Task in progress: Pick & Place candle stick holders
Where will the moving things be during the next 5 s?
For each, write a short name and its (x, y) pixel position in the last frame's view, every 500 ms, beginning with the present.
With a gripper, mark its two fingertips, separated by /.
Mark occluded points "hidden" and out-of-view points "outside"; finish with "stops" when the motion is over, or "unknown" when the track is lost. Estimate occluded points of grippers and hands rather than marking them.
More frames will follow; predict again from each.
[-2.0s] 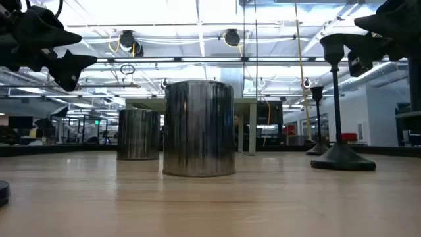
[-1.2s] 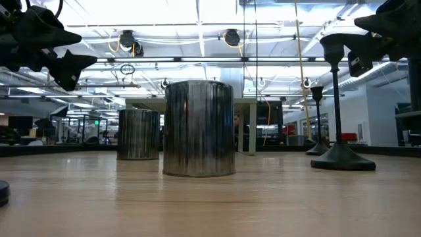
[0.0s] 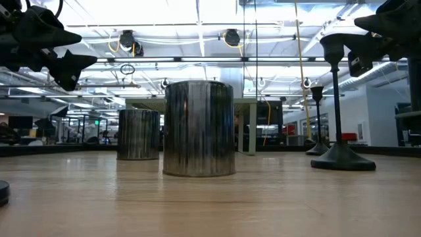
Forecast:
robot's left gripper: (96, 59)/(79, 40) (96, 59)/(79, 40) (96, 59)/(79, 40) (96, 59)/(79, 40) (96, 59)/(79, 40) (96, 59)/(79, 40) (96, 59)/(79, 40) (98, 59)/(82, 42) (104, 64)/(96, 52) (106, 57)/(105, 47) (105, 50)/(107, 40)
robot's right gripper: (360, 31)/(345, 44) (360, 31)/(345, 44) (360, 31)/(345, 44) (360, 31)/(345, 44) (360, 31)/(345, 44) (360, 31)/(345, 44) (360, 28)/(345, 41) (361, 6)/(346, 23) (361, 4)/(346, 19) (361, 5)/(346, 19) (330, 70)/(335, 74)

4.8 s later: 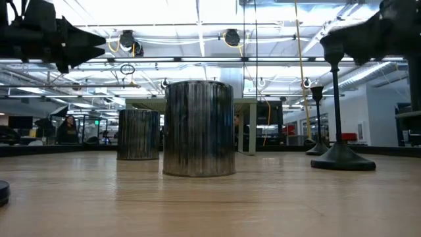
black candlestick holder: (319, 122) (319, 122) (319, 122) (320, 121) (321, 119) (286, 59) (240, 59) (231, 73) (232, 79) stops
robot's left gripper: (105, 50)/(106, 40) (108, 48)/(110, 38) (119, 36)/(117, 22) (123, 39)/(122, 25) (124, 45)/(123, 31) (125, 49)/(124, 34) (124, 47)/(124, 32) (125, 55)/(125, 40) (125, 55)/(125, 40) (126, 51)/(124, 37) (121, 32)/(110, 14)
robot's right gripper: (332, 44)/(330, 49) (330, 80)/(342, 85) (327, 106)/(341, 109) (322, 119)/(333, 120) (325, 118)/(325, 118) (289, 50)/(289, 51) (233, 52)/(233, 52) (231, 76)/(231, 76) (230, 76)/(234, 76) (230, 69)/(239, 70) (241, 44)/(250, 46)

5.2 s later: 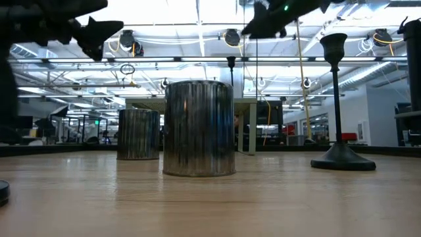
black candlestick holder: (3, 192) (3, 192) (3, 192) (3, 192) (7, 128) (110, 48) (177, 26) (185, 47) (193, 69) (196, 77) (196, 78)
robot's left gripper: (122, 22)/(105, 3) (99, 55)/(56, 34) (36, 59)/outside outside outside outside (203, 2)/(203, 1) (201, 50)/(201, 50) (201, 73)/(201, 73) (202, 82)/(202, 82) (201, 83)/(203, 82)
robot's right gripper: (244, 25)/(253, 30) (250, 0)/(254, 9) outside outside outside outside outside/(246, 0) outside/(246, 5) (247, 4)/(246, 15) (247, 4)/(246, 15) (257, 11)/(253, 22)

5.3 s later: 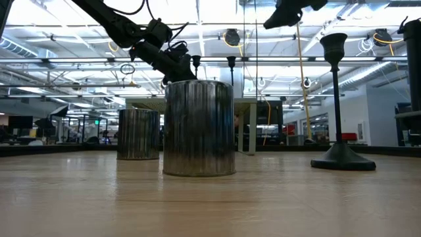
black candlestick holder: (339, 103) (339, 103) (339, 103) (339, 103) (339, 103) (339, 103) (340, 103) (340, 103) (340, 103) (336, 103) (310, 83)
robot's left gripper: (197, 86)/(201, 84) (186, 66)/(190, 63) (175, 45)/(178, 41) (176, 45)/(179, 41) (176, 46)/(178, 42) (180, 41)/(181, 35) (185, 32)/(184, 26) (188, 23)/(185, 16) (188, 23)/(185, 15) (187, 24)/(184, 17) (190, 19)/(184, 10)
robot's right gripper: (275, 4)/(264, 19) outside/(286, 12) (329, 9)/(306, 24) (344, 2)/(313, 23) (345, 7)/(313, 25) (340, 7)/(312, 30) (336, 22)/(309, 42) (326, 74)/(305, 85) (322, 64)/(301, 77) (326, 79)/(308, 89) (290, 63)/(289, 63)

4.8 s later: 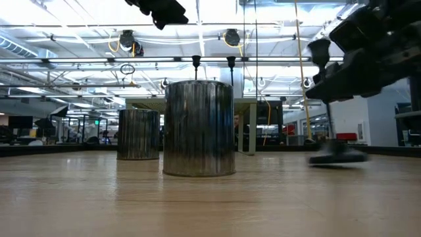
black candlestick holder: (330, 103) (280, 53) (255, 26) (255, 31) (256, 35) (256, 38) (246, 34) (201, 17) (159, 13) (161, 40) (163, 67)
robot's left gripper: (188, 21)/(184, 13) (203, 25)/(196, 14) (239, 36)/(235, 25) (251, 56)/(256, 46) (258, 34)/(263, 22) (264, 46)/(265, 45) (258, 45)/(259, 44) (202, 21)/(202, 20) (165, 20)/(165, 20) (170, 73)/(170, 73) (171, 90)/(171, 90)
robot's right gripper: (306, 85)/(305, 86) (263, 33)/(263, 33) outside (244, 9)/(244, 10) (243, 13)/(243, 14) (243, 14)/(243, 15) (248, 10)/(247, 20) (262, 27)/(261, 39) (262, 29)/(262, 41) (264, 37)/(264, 48) (265, 39)/(265, 50)

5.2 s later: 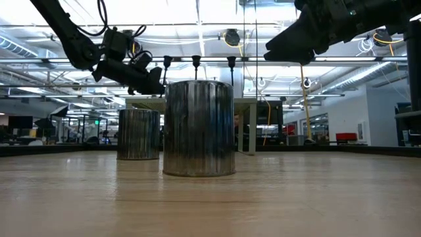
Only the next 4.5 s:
ribbed metallic candle cup: (138, 134) (138, 134) (138, 134) (138, 134) (138, 134) (138, 134) (137, 134) (149, 106) (158, 66) (154, 72)
robot's left gripper: (169, 91)/(170, 91) (169, 92)/(172, 91) (162, 88)/(167, 85) (157, 61)/(159, 56) (165, 50)/(160, 41) (152, 90)/(148, 85) (144, 120)/(142, 121) (153, 105)/(153, 105) (169, 32)/(169, 32) (164, 64)/(164, 64)
robot's right gripper: (265, 39)/(265, 50) (264, 46)/(262, 60) (244, 58)/(244, 72) (234, 77)/(238, 87) (232, 77)/(236, 85) stops

